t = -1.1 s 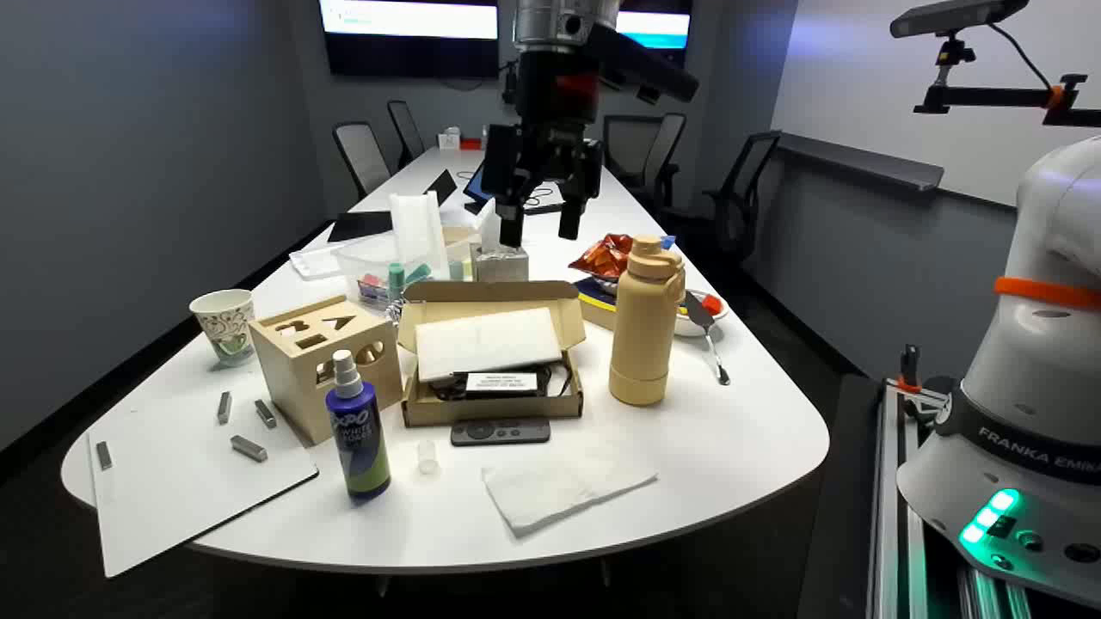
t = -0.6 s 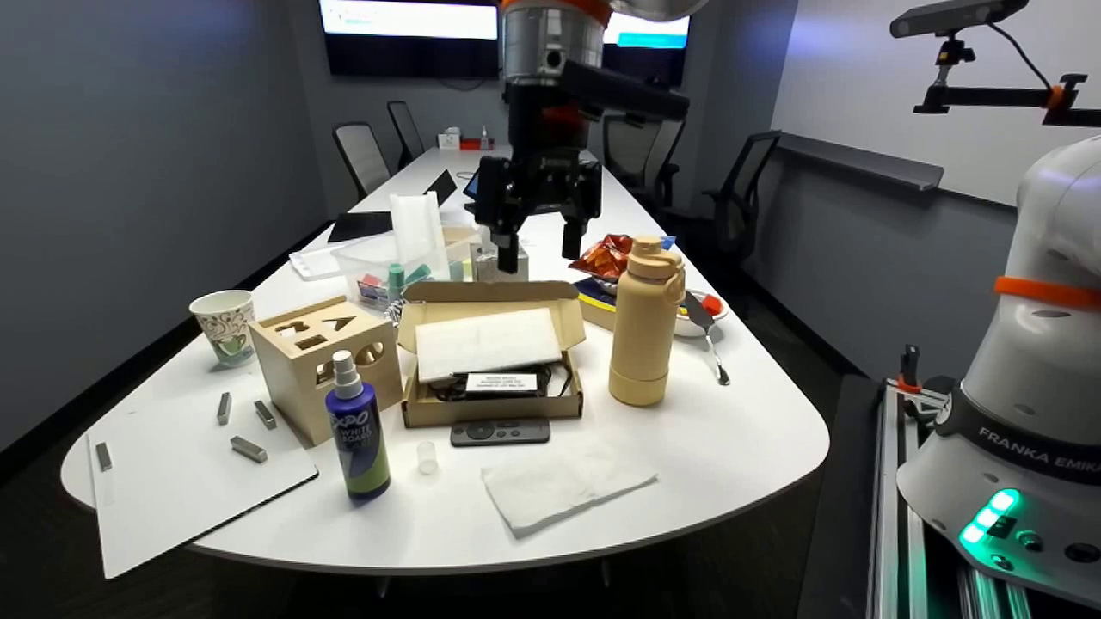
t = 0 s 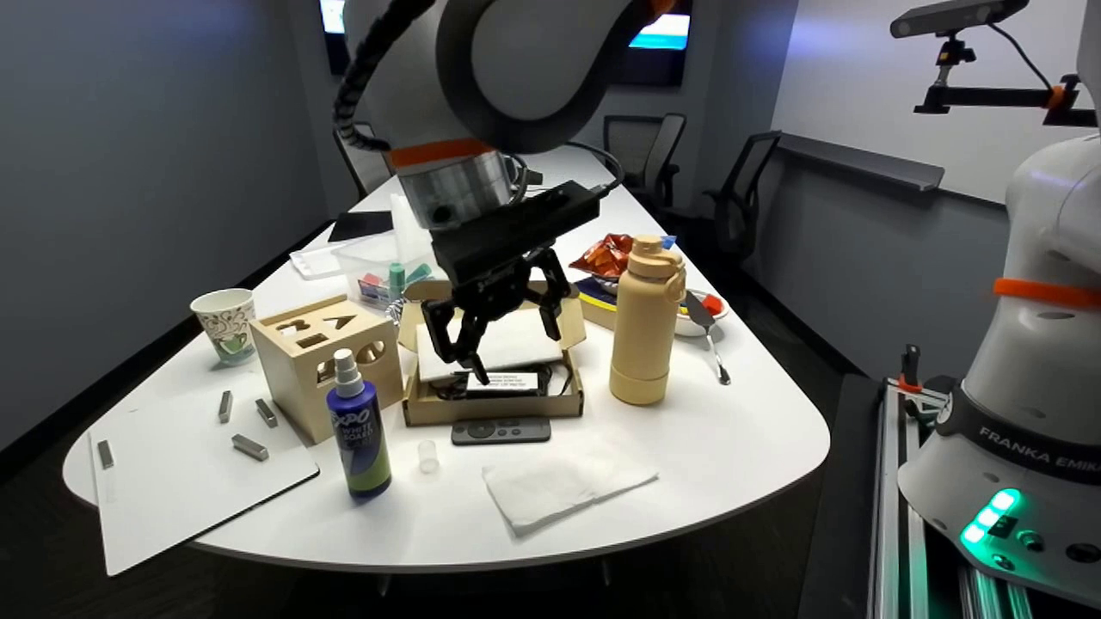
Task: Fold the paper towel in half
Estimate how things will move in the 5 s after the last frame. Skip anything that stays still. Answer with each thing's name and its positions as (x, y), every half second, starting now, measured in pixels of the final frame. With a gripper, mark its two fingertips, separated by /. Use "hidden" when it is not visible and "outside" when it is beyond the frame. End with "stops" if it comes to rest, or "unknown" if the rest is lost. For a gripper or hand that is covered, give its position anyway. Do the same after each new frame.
white paper towel: (563, 480) (563, 480) (563, 480) (563, 480) (564, 480) (566, 480) (565, 480) (548, 478) (535, 476) stops
gripper: (552, 335)/(488, 375) (534, 406)/(473, 459) (540, 449)/(485, 507) (546, 459)/(494, 517) (548, 467)/(504, 517) (537, 490)/(523, 507) (531, 501)/(530, 501) (498, 497)/(497, 498) (472, 499)/(472, 499) (470, 481)/(469, 481) (477, 470)/(477, 470)

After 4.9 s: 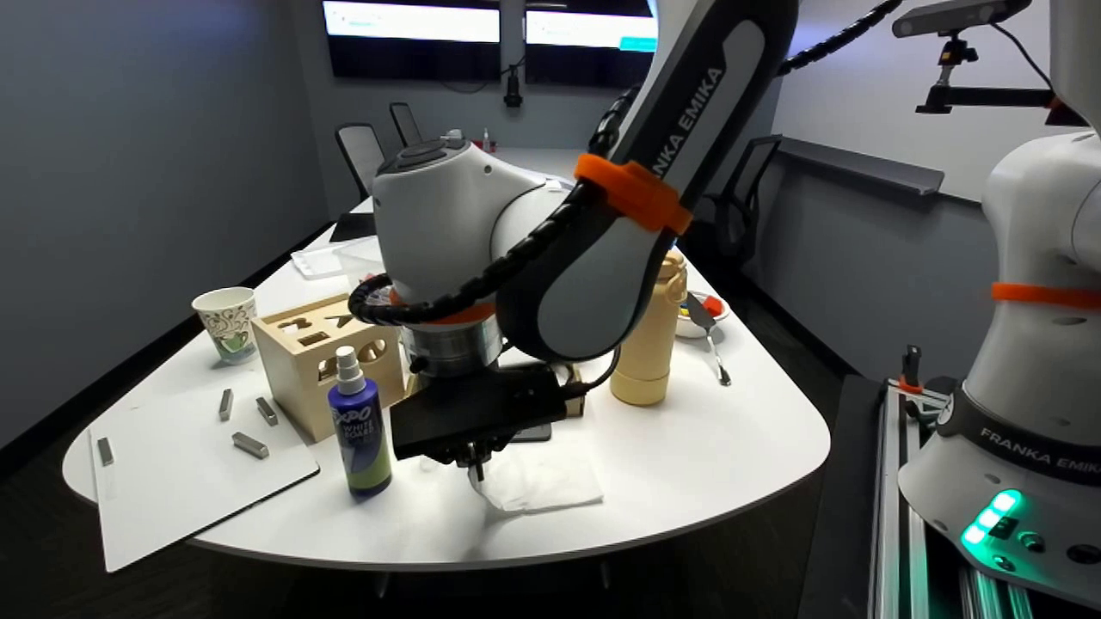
white paper towel: (537, 473) (540, 470) (547, 468) (555, 468) (562, 468) (569, 468) (576, 469) stops
gripper: (476, 473)/(475, 473) (481, 454)/(481, 454) (496, 443)/(496, 443) (528, 453)/(528, 453) (560, 458)/(560, 458) (590, 455)/(582, 455) (611, 460)/(581, 458) (640, 456)/(569, 451) (632, 442)/(561, 436) (609, 450)/(552, 447) (584, 467)/(568, 467)

